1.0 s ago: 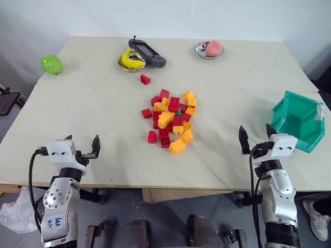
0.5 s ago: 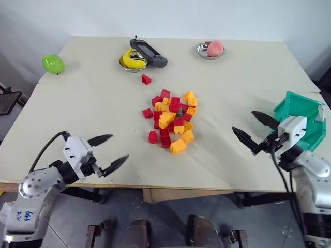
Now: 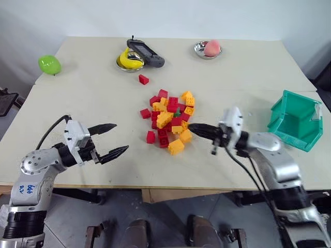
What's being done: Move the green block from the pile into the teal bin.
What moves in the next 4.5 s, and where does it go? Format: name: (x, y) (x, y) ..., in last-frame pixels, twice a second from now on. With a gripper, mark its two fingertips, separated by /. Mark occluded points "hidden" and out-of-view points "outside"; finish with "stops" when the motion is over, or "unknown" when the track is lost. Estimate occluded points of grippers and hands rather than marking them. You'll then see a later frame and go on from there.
green block: (177, 112) hidden (161, 107) (159, 111) (159, 114) (159, 114) (158, 115) (180, 110) (240, 94) (300, 91)
large yellow block: (176, 147) (174, 147) (169, 147) (167, 154) (168, 158) (167, 158) (167, 158) (167, 158) (170, 158) (172, 158)
small yellow block: (186, 136) (183, 136) (177, 137) (172, 144) (172, 146) (172, 146) (171, 147) (172, 147) (175, 147) (178, 147)
long yellow block: (164, 119) (163, 118) (160, 117) (154, 122) (151, 125) (147, 126) (144, 128) (141, 129) hidden hidden
red and yellow block: (177, 126) (175, 126) (177, 123) (181, 137) (184, 144) (184, 144) (183, 144) (184, 144) (187, 144) (190, 145)
small red block: (151, 137) (148, 137) (142, 139) (142, 139) (144, 139) (143, 139) (143, 139) (142, 139) hidden (148, 139)
long red block: (163, 139) (161, 140) (155, 141) (154, 147) (156, 149) (155, 149) (155, 149) (155, 149) (158, 149) (161, 149)
small red block: (155, 124) (153, 125) (147, 125) (140, 128) (138, 130) (134, 132) (130, 133) (127, 134) hidden hidden
studded yellow block: (159, 107) (154, 105) (148, 106) (146, 107) (148, 107) (147, 107) (146, 107) (147, 107) (151, 106) hidden
left gripper: (117, 125)/(129, 146) (118, 119)/(131, 138) (117, 115)/(132, 135) (117, 116)/(132, 135) (115, 118)/(129, 136) (112, 119)/(127, 137) (110, 120)/(125, 139) (122, 118)/(137, 137) (154, 111)/(168, 131) (187, 106)/(199, 128)
right gripper: (188, 127)/(190, 125) (155, 107)/(158, 105) (165, 107)/(168, 105) (169, 120)/(171, 118) (173, 121)/(175, 116) (164, 123)/(168, 114) (156, 125)/(161, 111) (173, 117)/(181, 105) (231, 99)/(242, 89) (289, 95)/(302, 87)

